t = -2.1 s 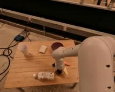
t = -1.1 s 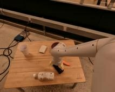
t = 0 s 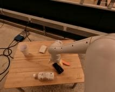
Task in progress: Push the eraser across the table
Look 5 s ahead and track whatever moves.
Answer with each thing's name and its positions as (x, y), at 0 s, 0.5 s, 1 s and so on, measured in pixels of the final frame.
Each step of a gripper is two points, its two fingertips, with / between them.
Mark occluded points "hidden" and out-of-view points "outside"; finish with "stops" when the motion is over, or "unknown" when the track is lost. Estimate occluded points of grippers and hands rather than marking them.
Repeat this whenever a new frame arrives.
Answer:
black eraser: (58, 68) (58, 68) (58, 68) (58, 68) (58, 68) (59, 68) (60, 69) (63, 71) (65, 72) (67, 74) (68, 75)
robot's right gripper: (49, 64)/(61, 67) (49, 64)/(61, 67) (51, 64)/(62, 66) (53, 63)/(64, 65) (53, 63)/(64, 65) (54, 64)/(65, 66) (56, 66)/(67, 68) (58, 68)/(70, 70) (60, 70)/(72, 72) (62, 72)/(74, 74) (63, 73)/(75, 76)

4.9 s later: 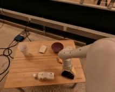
black eraser: (68, 75) (68, 75) (68, 75) (68, 75) (68, 75) (68, 74) (69, 73) (71, 71) (72, 70) (75, 68) (79, 68)
robot's right gripper: (63, 73)/(75, 76) (60, 74)/(73, 77) (59, 77)/(72, 79) (61, 78)/(74, 82) (64, 79)/(77, 82) (66, 79)/(79, 83) (68, 78)/(80, 81) (70, 76)/(83, 79) (72, 74)/(84, 77) (75, 72)/(87, 75) (78, 69)/(90, 73)

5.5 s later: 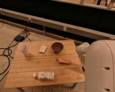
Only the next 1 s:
black eraser: (83, 67) (88, 75) (88, 75)
robot's right gripper: (82, 67)/(94, 72) (82, 66)/(93, 71) (72, 62)/(84, 66)

